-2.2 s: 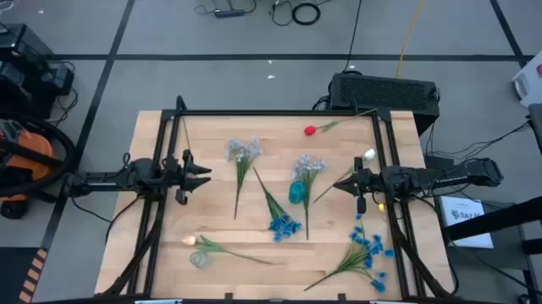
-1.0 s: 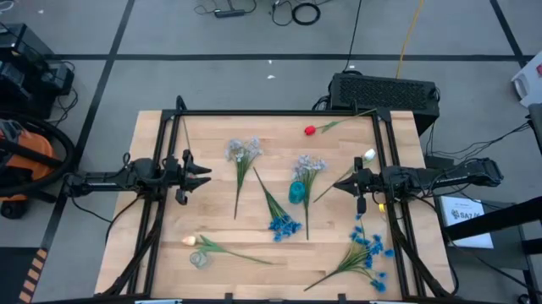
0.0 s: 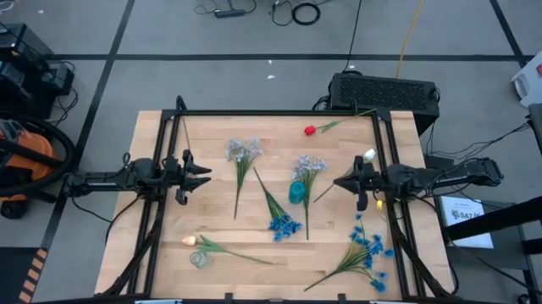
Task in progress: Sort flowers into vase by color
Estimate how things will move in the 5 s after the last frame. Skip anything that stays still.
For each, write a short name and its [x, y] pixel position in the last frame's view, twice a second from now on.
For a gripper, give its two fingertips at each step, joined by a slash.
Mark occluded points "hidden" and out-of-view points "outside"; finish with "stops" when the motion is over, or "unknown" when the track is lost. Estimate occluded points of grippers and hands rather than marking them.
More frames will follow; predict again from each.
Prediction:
pale blue flower bunch: [308, 179] [308, 179] [308, 179] [308, 179] [308, 179] [308, 179] [308, 179] [308, 180] [311, 162] [319, 133] [318, 138]
robot's right gripper: [333, 180]/[333, 180] [342, 134]/[342, 134] [334, 120]/[334, 120] [316, 144]/[319, 143] [306, 159]/[317, 157] [303, 165]/[316, 166] [300, 173]/[313, 174] [300, 183]/[313, 183] [306, 165]/[307, 165] [321, 132]/[322, 132] [307, 143]/[307, 143]

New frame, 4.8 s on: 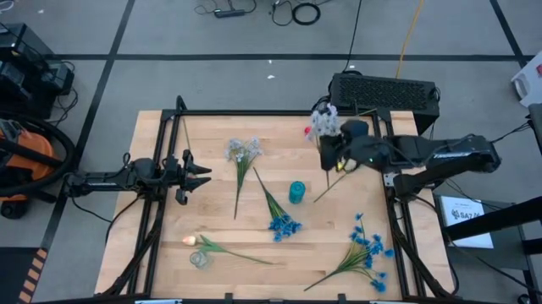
pale blue flower bunch: [324, 133] [307, 146] [307, 152] [308, 161] [306, 169] [300, 172] [297, 175] stops
robot's left gripper: [212, 172]/[211, 179] [212, 172]/[211, 179] [212, 172]/[211, 179] [212, 172]/[211, 179] [212, 172]/[211, 179] [212, 172]/[211, 179] [212, 172]/[211, 179] [212, 172]/[211, 179] [207, 159]/[207, 165] [213, 148]/[215, 156] [197, 155]/[192, 160]
robot's right gripper: [319, 136]/[320, 135] [301, 147]/[301, 147] [300, 153]/[300, 153] [302, 163]/[302, 163] [298, 178]/[301, 169] [311, 180]/[315, 166] [341, 180]/[350, 173] [345, 196]/[347, 196] [342, 194]/[342, 194] [340, 193]/[340, 193] [335, 194]/[335, 194]

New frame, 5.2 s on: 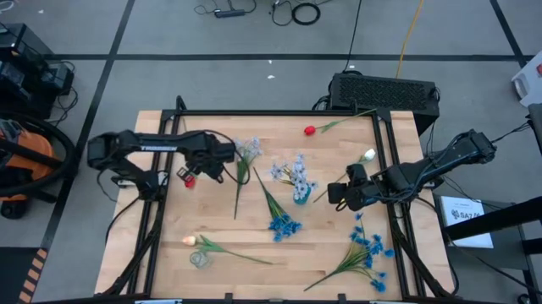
red tulip: [188, 160] [188, 160] [192, 159] [196, 158] [202, 152] [212, 146] [219, 174] [197, 213] [182, 228] [177, 231] [171, 234]
robot's left gripper: [202, 160]/[196, 165] [194, 155]/[189, 159] [190, 156]/[185, 160] [190, 159]/[189, 160] [200, 152]/[200, 153] [212, 143]/[212, 143] [225, 176]/[225, 176] [211, 220]/[211, 220] [194, 233]/[194, 233] [185, 232]/[185, 232] [175, 227]/[175, 227]
robot's right gripper: [333, 194]/[333, 194] [330, 194]/[331, 194] [330, 190]/[330, 190] [334, 189]/[334, 189] [343, 188]/[343, 188] [342, 168]/[342, 168] [339, 173]/[339, 173] [338, 175]/[338, 175] [337, 175]/[337, 175] [337, 171]/[337, 171] [338, 169]/[338, 169]

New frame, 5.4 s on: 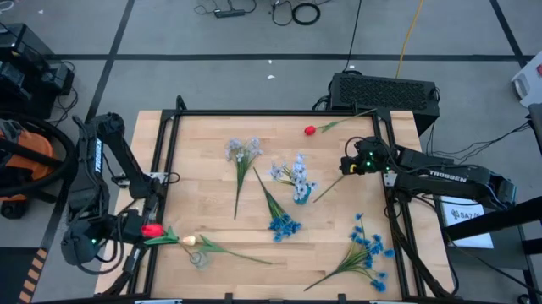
red tulip: [166, 237] [176, 237] [180, 239] [182, 239] [184, 234] [187, 229] stops
white tulip: [351, 170] [351, 170] [351, 170] [351, 170] [351, 170] [351, 170] [351, 170] [351, 170] [351, 170] [345, 168] [338, 167]
robot's left gripper: [178, 241]/[178, 241] [188, 242]/[188, 242] [188, 242]/[187, 247] [182, 249]/[179, 258] [171, 229]/[170, 237] [177, 194]/[180, 201] [182, 162]/[185, 168] [189, 150]/[194, 157] [200, 154]/[205, 160] [198, 156]/[202, 163] [199, 160]/[202, 167]
robot's right gripper: [339, 167]/[339, 167] [339, 167]/[339, 167] [339, 167]/[339, 167] [339, 167]/[339, 167] [339, 162]/[339, 162] [340, 160]/[340, 160] [337, 156]/[337, 156] [333, 134]/[333, 134] [347, 142]/[350, 142] [353, 166]/[362, 169] [345, 169]/[348, 170]

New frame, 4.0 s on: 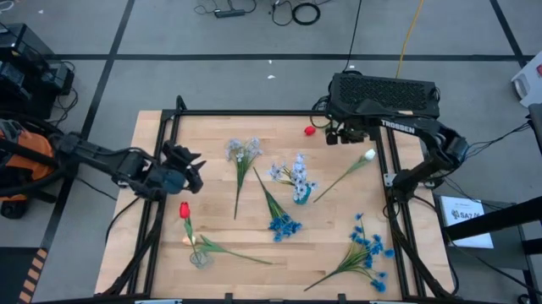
white tulip: [351, 170] [345, 168] [338, 167] [333, 163] [333, 155] [332, 147] [328, 146] [318, 156] [308, 165] stops
robot's right gripper: [347, 142]/[350, 142] [353, 166]/[362, 169] [345, 169]/[348, 170] [327, 154]/[327, 154] [319, 131]/[319, 131] [325, 143]/[325, 142] [323, 153]/[323, 153] [313, 159]/[313, 159] [305, 169]/[305, 169] [304, 173]/[304, 173] [306, 174]/[306, 167]

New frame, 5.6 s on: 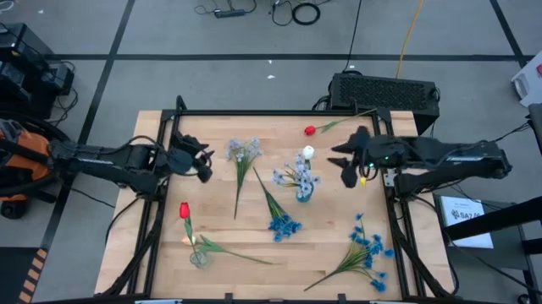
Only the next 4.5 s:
pale blue flower bunch: [242, 161] [242, 161] [242, 161] [243, 155] [244, 139] [245, 123] [230, 122] [238, 133] [259, 144] [274, 147]
robot's left gripper: [208, 145]/[213, 151] [229, 156]/[233, 160] [241, 159]/[246, 163] [235, 167]/[241, 170] [236, 177]/[241, 179] [243, 140]/[244, 140] [248, 131]/[248, 131] [260, 145]/[260, 145] [280, 156]/[280, 157] [292, 161]/[292, 162]
robot's right gripper: [327, 158]/[331, 149] [359, 154]/[365, 153] [363, 164]/[367, 163] [368, 169]/[372, 167] [368, 168]/[372, 166] [367, 168]/[371, 166] [365, 166]/[369, 164] [361, 162]/[365, 159] stops

